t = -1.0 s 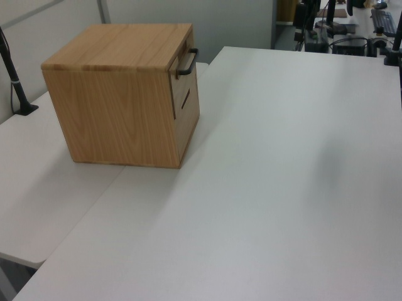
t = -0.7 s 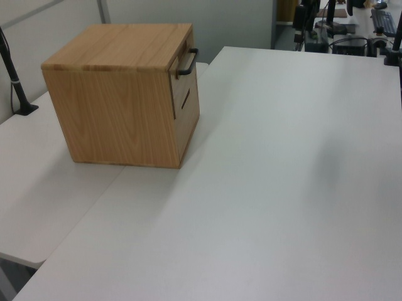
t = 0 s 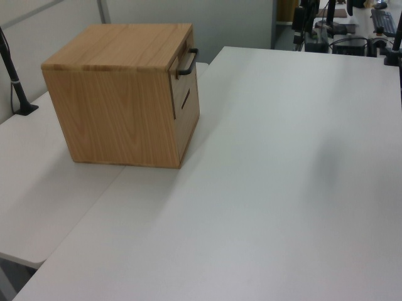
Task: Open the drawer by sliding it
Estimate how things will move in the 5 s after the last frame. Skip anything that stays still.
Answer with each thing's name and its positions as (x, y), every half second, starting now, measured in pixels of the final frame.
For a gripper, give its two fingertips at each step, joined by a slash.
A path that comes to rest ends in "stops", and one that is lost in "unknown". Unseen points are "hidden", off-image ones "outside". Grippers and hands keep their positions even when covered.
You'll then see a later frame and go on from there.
wooden drawer with black handle: (143, 77) (143, 77) (143, 77) (143, 77) (143, 77) (143, 77) (147, 76) (160, 76) (188, 75) (217, 74) (233, 72)
gripper: (307, 33)/(297, 44) (291, 37)/(276, 46) (260, 50)/(237, 47) (211, 63)/(201, 57) (202, 62)/(193, 56) (199, 66)/(190, 60) (196, 64)/(191, 60) (214, 64)/(209, 62) (245, 63)/(239, 62) (271, 61)/(266, 60) (287, 56)/(282, 56)

